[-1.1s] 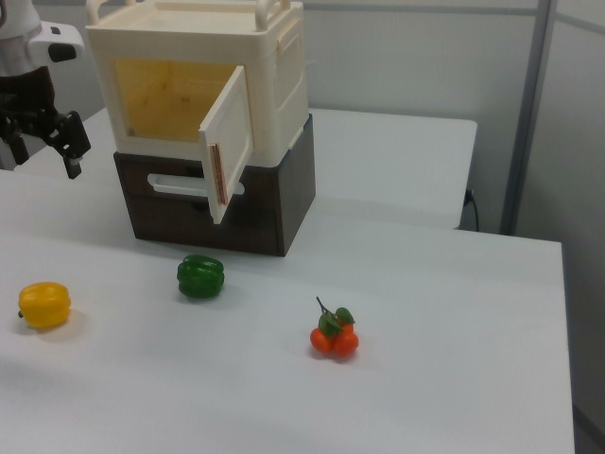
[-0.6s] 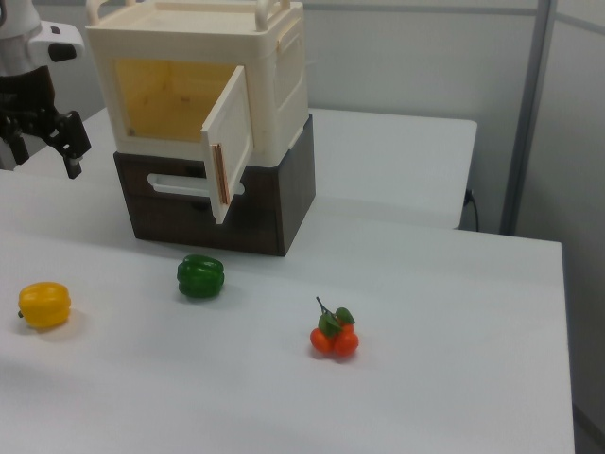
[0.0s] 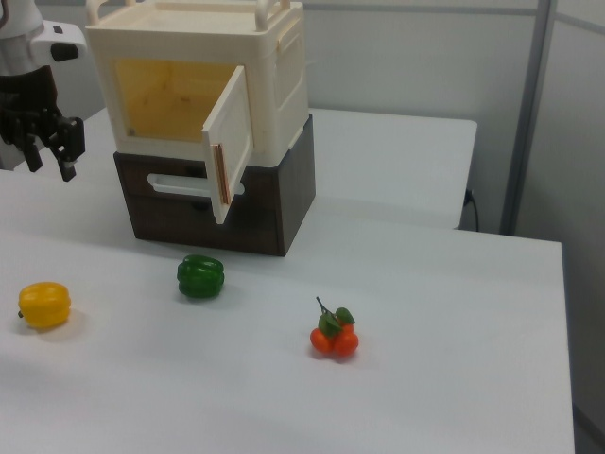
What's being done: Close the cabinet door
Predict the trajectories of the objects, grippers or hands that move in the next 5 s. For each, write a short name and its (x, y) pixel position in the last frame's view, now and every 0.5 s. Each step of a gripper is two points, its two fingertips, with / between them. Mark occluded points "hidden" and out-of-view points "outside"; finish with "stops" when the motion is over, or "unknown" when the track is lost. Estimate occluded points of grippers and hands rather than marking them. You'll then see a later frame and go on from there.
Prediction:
cream cabinet door: (229, 142) (229, 142) (229, 142) (229, 142) (229, 142) (220, 141) (201, 134) (178, 123) (182, 110) (185, 103) (185, 103)
gripper: (72, 179)/(41, 170) (79, 179)/(79, 179) (156, 204)/(155, 204) (248, 204)/(248, 204) (276, 171)/(276, 171) (250, 152)/(249, 152) (210, 140)/(210, 140) (183, 126)/(183, 125) (183, 120)/(182, 120) (192, 105)/(192, 105) (192, 105)/(192, 105)

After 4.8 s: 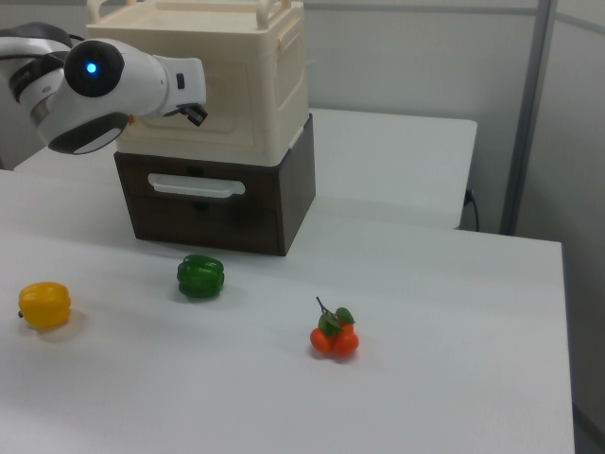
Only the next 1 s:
gripper: (194, 104)/(193, 103) (182, 118)/(182, 118) (176, 197)/(143, 183)

